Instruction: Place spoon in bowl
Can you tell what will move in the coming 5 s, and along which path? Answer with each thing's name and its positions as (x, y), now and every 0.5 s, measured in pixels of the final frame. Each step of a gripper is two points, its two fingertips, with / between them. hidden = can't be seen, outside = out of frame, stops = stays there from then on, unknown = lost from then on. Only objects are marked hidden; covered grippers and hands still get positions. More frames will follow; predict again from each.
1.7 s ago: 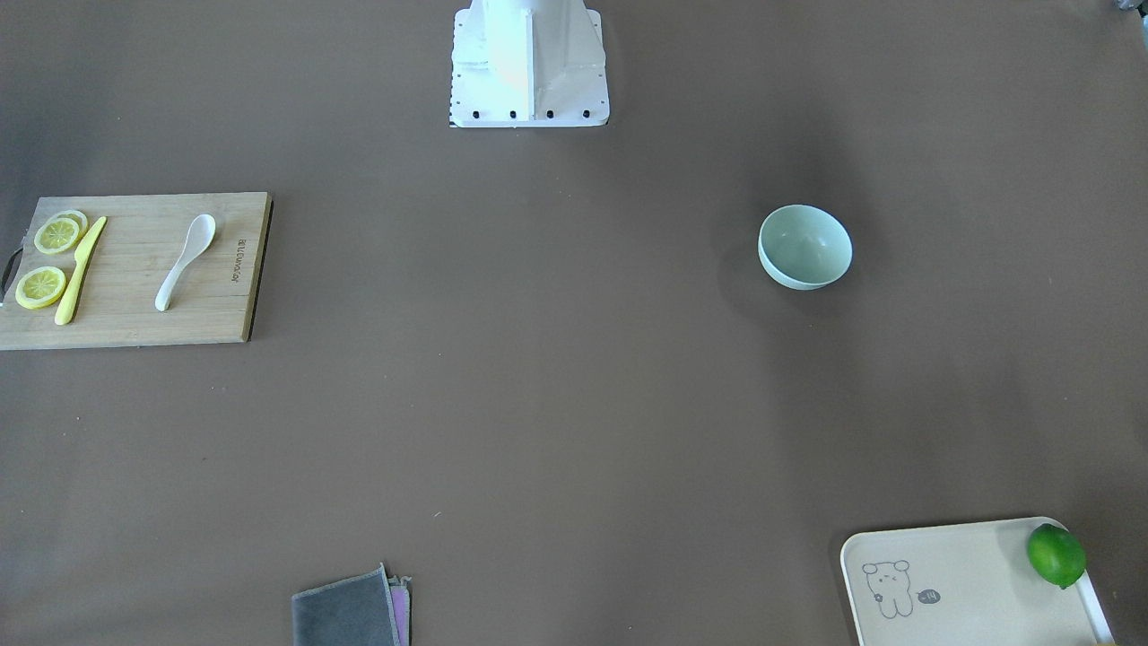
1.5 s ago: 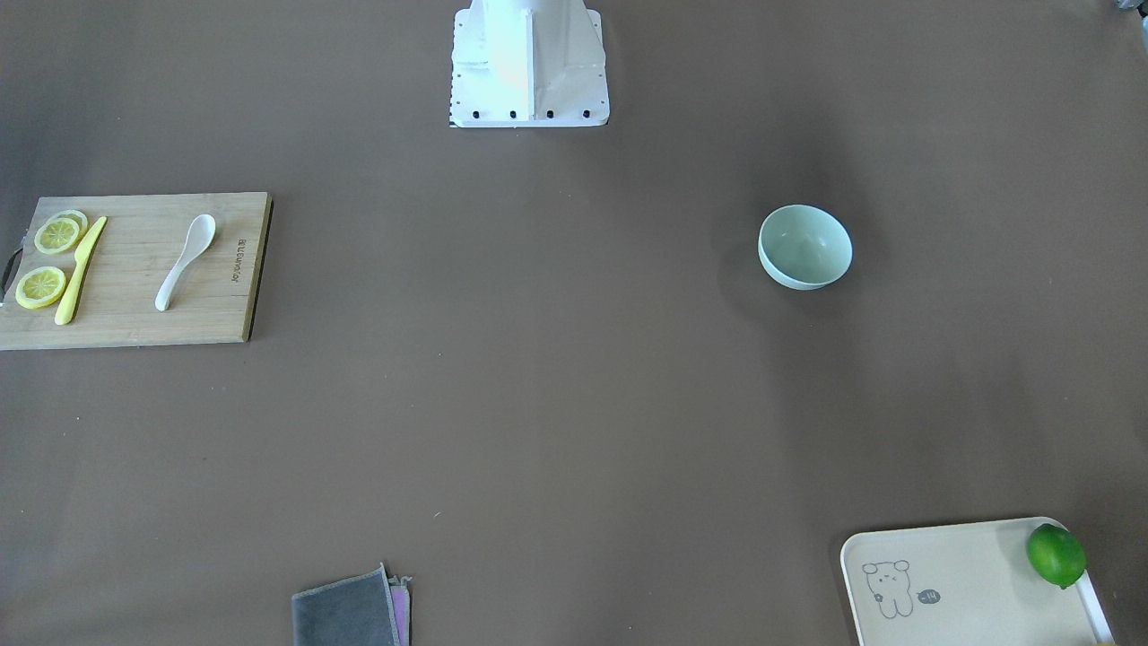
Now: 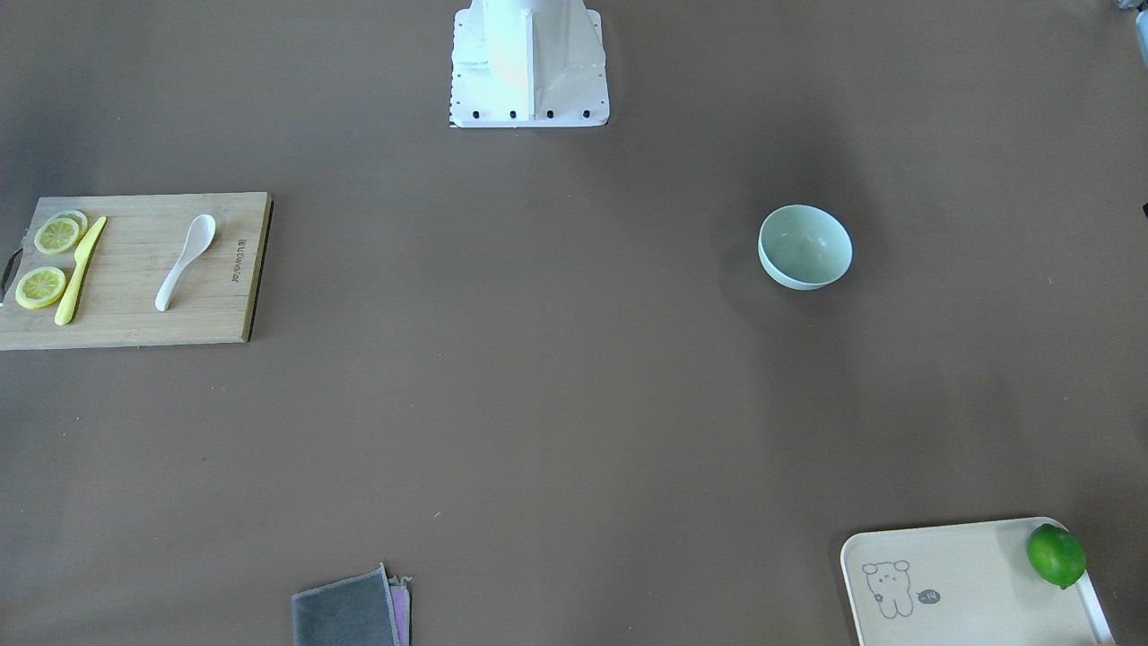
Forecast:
pale green bowl: (804, 248) (804, 248) (804, 248) (804, 248) (804, 248) (804, 248) (801, 248) (774, 251) (746, 254) (664, 257) (586, 257)
robot's left gripper: outside outside outside/(1087, 242) (999, 265)/(938, 253) (910, 257)/(855, 245) (869, 263)/(819, 251) (862, 266)/(820, 257) (840, 264)/(832, 262) (798, 264)/(796, 263) (697, 264)/(695, 264) (633, 264)/(631, 264)
robot's right gripper: outside outside outside (12, 245)/outside (78, 245)/(13, 272) (107, 246)/(44, 268) (113, 246)/(50, 267) (117, 247)/(55, 267) (146, 254)/(84, 266) (186, 266)/(128, 267) (199, 274)/(146, 270)

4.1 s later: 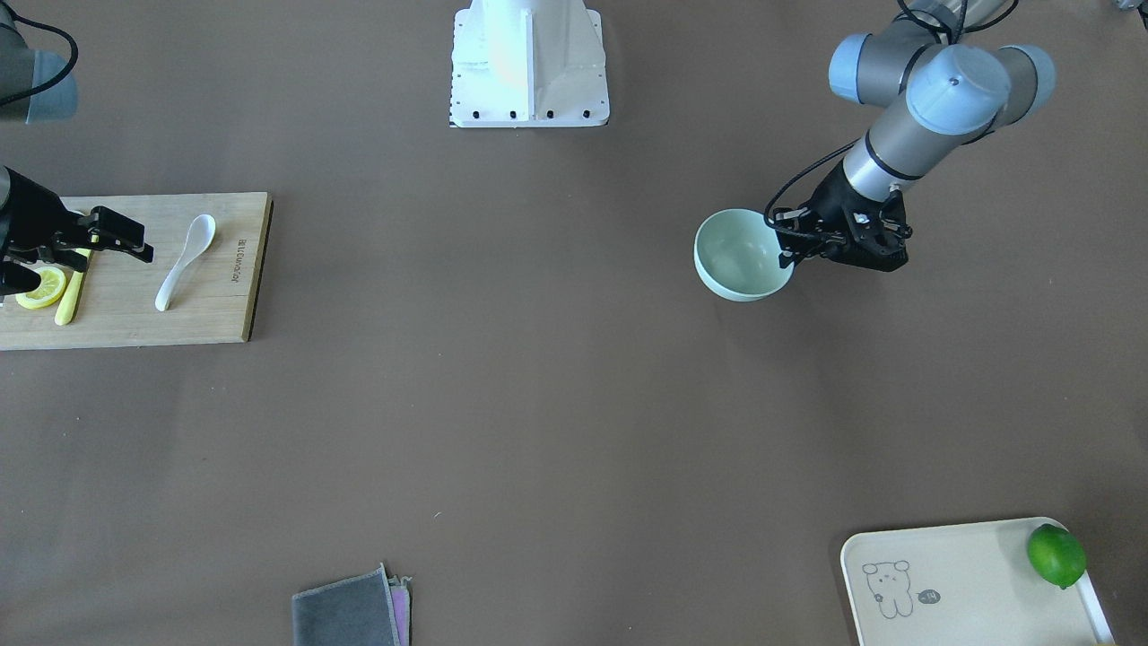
pale green bowl: (743, 255) (651, 257) (584, 256) (572, 248) (559, 240) (549, 234) stops
white spoon: (187, 258) (187, 258) (193, 259) (212, 261) (231, 262) (268, 261) (364, 249) (459, 237) (519, 235) (528, 248) (536, 258)
robot's left gripper: (787, 265)/(785, 265) (684, 263)/(681, 263) (630, 263)/(627, 263) (613, 255)/(611, 255) (602, 246)/(600, 246) (593, 239)/(591, 239) (588, 240)/(586, 240) (611, 243)/(576, 240) (724, 244)/(662, 231) (745, 246)/(683, 231) (803, 259)/(739, 246)
robot's right gripper: (150, 256)/(89, 266) (190, 267)/(133, 268) (201, 274)/(149, 271) (199, 278)/(169, 275) (198, 276)/(193, 275) (263, 283)/(259, 282) (373, 275)/(369, 274) (478, 255)/(475, 255) (526, 240)/(522, 239) (538, 249)/(507, 246) (419, 295)/(357, 288)

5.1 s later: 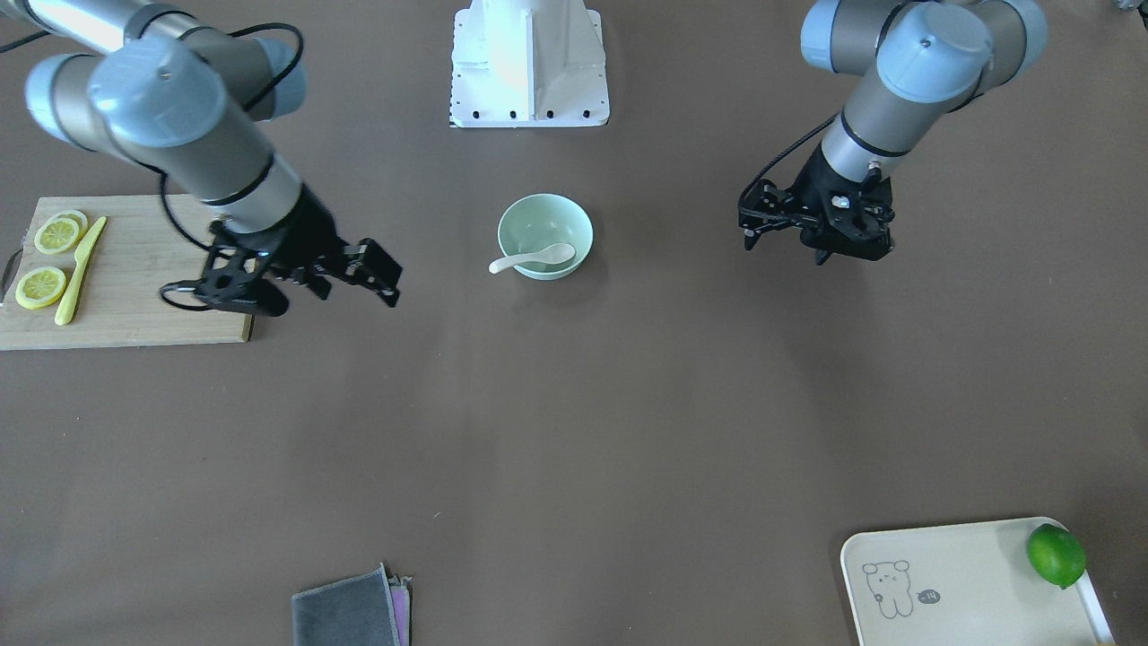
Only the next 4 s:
robot's left gripper: (816, 261)/(752, 247) (1025, 270)/(954, 249) outside/(1094, 226) outside/(1139, 210) outside/(1146, 209) outside stops
robot's right gripper: (392, 301)/(329, 295) (95, 327)/(22, 336) outside outside outside outside outside outside outside

